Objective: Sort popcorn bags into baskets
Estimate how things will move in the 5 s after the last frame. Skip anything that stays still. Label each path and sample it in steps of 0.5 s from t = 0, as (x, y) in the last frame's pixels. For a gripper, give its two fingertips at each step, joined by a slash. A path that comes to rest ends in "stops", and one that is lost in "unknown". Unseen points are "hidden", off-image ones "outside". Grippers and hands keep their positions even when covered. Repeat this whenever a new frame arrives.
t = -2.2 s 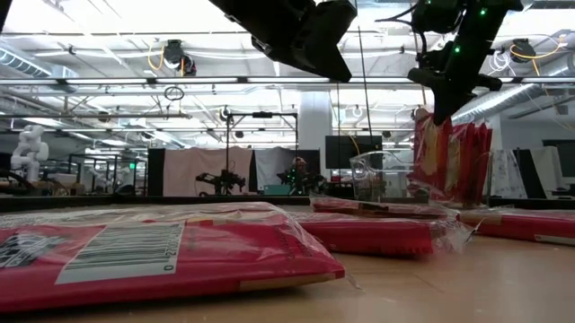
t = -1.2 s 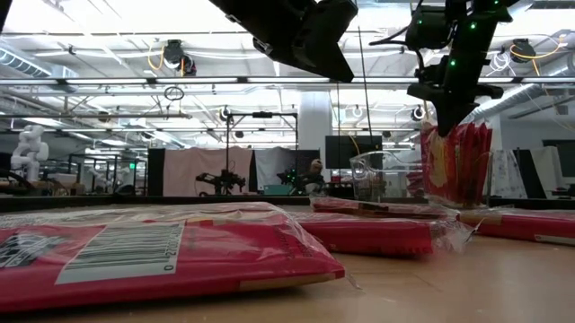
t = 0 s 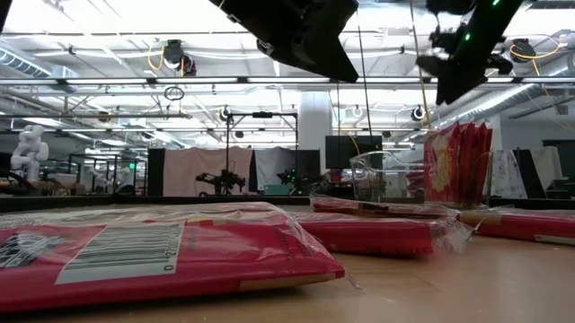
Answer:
red popcorn bag: (381, 207) (381, 207) (381, 207) (381, 207) (382, 208) (384, 208) (383, 209) (377, 192) (371, 175) (362, 157) (339, 132)
robot's left gripper: (346, 75)/(355, 77) (342, 85)/(350, 88) (323, 127)/(328, 128) (320, 117)/(325, 116) (321, 116)/(326, 115) (324, 110)/(329, 108) (335, 99)/(341, 95) (325, 111)/(330, 114) (307, 148)/(312, 164) (323, 138)/(328, 146) (326, 118)/(327, 118)
robot's right gripper: (437, 103)/(446, 102) (414, 70)/(419, 77) (414, 65)/(414, 75) (437, 160)/(428, 162) (426, 200)/(408, 184) (414, 217)/(407, 203) (408, 204)/(408, 204) (401, 153)/(401, 153) (393, 113)/(393, 113) (383, 95)/(383, 95) (378, 36)/(379, 38)

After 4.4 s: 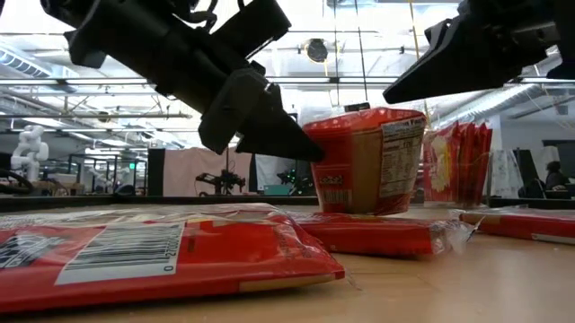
red popcorn bag: (439, 166) (439, 166) (439, 166) (426, 179) (404, 200) stops
red popcorn bag: (367, 161) (344, 137) (321, 113) (320, 120) (334, 149) (331, 151) (328, 152) (335, 153) (363, 144) (380, 90) (383, 38)
robot's left gripper: (315, 143)/(322, 154) (329, 134)/(330, 134) (298, 57)/(298, 57) (307, 90)/(307, 90) (323, 103)/(323, 103) (336, 104)/(337, 104) (347, 106)/(348, 106) (348, 104)/(360, 99) (316, 67)/(338, 60) (285, 120)/(298, 123) (336, 79)/(346, 65)
robot's right gripper: (388, 96)/(388, 96) (375, 56)/(375, 57) (371, 4)/(378, 29) (339, 58)/(350, 86) (340, 91)/(355, 123) (341, 90)/(356, 124) (342, 95)/(357, 125) (351, 117)/(355, 123) (377, 103)/(377, 103) (386, 23)/(386, 23) outside

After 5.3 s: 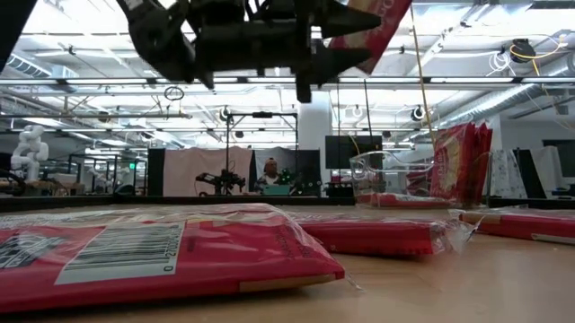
red popcorn bag: (373, 16) (381, 0) (391, 1) (406, 9) (427, 20) (445, 39) (438, 46) (427, 68) (383, 140) (331, 145) (316, 143)
robot's left gripper: (372, 48)/(380, 16) (428, 27)/outside (408, 14)/outside (406, 17)/outside (389, 10)/outside (394, 65)/(398, 54) (391, 82)/(396, 73) (388, 100)/(388, 100) (329, 165)/(329, 165) (279, 138)/(279, 138) (275, 150)/(274, 150)
robot's right gripper: outside outside outside outside outside outside outside outside (426, 18)/(425, 33) (354, 28)/(360, 35) (327, 104)/(333, 102)

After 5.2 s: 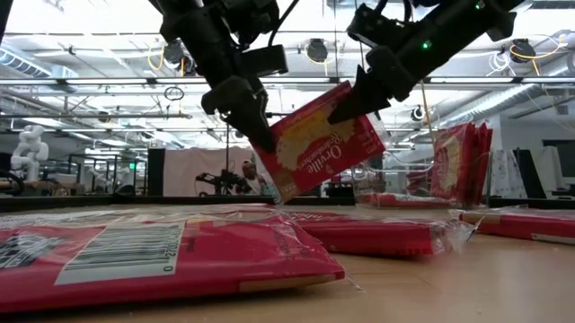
red popcorn bag: (318, 142) (340, 137) (347, 87) (350, 26) (357, 3) hidden hidden hidden (353, 33) (348, 93) (343, 142)
robot's left gripper: (274, 150)/(273, 151) (278, 121)/(281, 122) (299, 63)/(311, 49) (302, 33)/(306, 11) (338, 12)/outside outside outside outside (345, 94)/(345, 93) (330, 141)/(331, 141) (316, 154)/(316, 153)
robot's right gripper: (330, 121)/(333, 120) (353, 124)/(354, 124) (368, 70)/(369, 70) outside outside outside outside outside (381, 9)/(386, 30) (361, 21)/(365, 35) (369, 86)/(368, 90)

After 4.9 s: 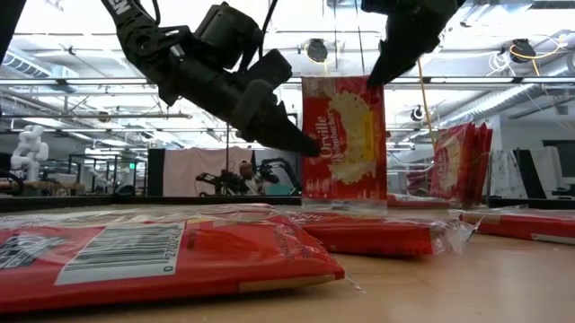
red popcorn bag: (344, 142) (341, 145) (341, 144) (358, 135) (376, 65) (410, 57) (423, 100) (435, 136) (441, 154) (443, 162) (444, 166)
robot's left gripper: (318, 151)/(318, 151) (315, 155)/(316, 155) (315, 155)/(316, 154) (294, 155)/(309, 158) (290, 160)/(305, 163) stops
robot's right gripper: (370, 84)/(368, 90) (371, 92)/(370, 93) (366, 96)/(365, 97) (375, 89)/(375, 89) (403, 29)/(403, 29) (432, 25)/(432, 25) (440, 69)/(441, 69) (449, 102)/(449, 102) (457, 121)/(457, 121) (455, 131)/(455, 131) (452, 136)/(455, 136)

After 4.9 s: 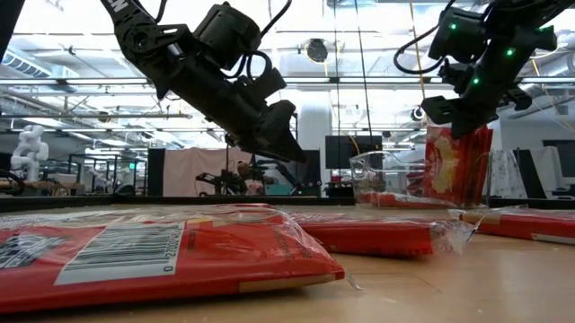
robot's right gripper: (453, 136)/(455, 136) (449, 123)/(461, 121) (421, 92)/(432, 92) (372, 95)/(377, 97) (368, 153)/(367, 154) (380, 177)/(377, 176) (384, 184)/(378, 182) (390, 196)/(383, 192) (390, 196)/(386, 194) (392, 201)/(390, 199) (390, 200)/(390, 200)

